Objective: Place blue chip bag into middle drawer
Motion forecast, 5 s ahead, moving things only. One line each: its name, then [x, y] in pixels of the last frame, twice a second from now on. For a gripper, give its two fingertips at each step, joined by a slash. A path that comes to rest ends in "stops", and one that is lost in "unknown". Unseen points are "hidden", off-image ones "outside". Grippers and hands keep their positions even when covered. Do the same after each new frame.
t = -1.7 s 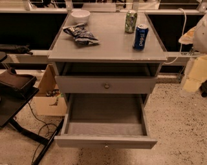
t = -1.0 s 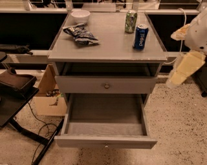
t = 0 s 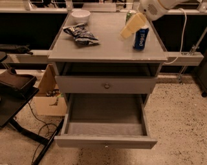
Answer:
blue chip bag: [81, 34] [81, 34] [81, 34] [81, 34] [81, 34] [78, 35] [75, 34] [78, 32] [82, 27] [87, 19] [93, 12]
robot gripper with yellow fingers: [121, 38]/[135, 8] [116, 37]/[129, 7] [106, 36]/[117, 11] [95, 38]/[103, 17] [86, 43]/[93, 24] [74, 40]/[80, 25] [72, 37]/[76, 28] [75, 32]/[77, 28] [81, 23]/[82, 20] outside outside

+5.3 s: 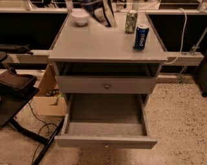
blue chip bag: [96, 6] [117, 54] [127, 95] [126, 103] [123, 104] [119, 112] [113, 118] [112, 119] [110, 121] stops
robot gripper with yellow fingers: outside [123, 65]/[124, 62] [126, 91]/[126, 87] [126, 100]/[126, 96] [123, 100]/[123, 97] [119, 109]/[119, 106] [113, 115]/[113, 112] [112, 115]/[112, 112] [110, 116]/[111, 111] [113, 117]/[120, 107] [116, 118]/[128, 103]

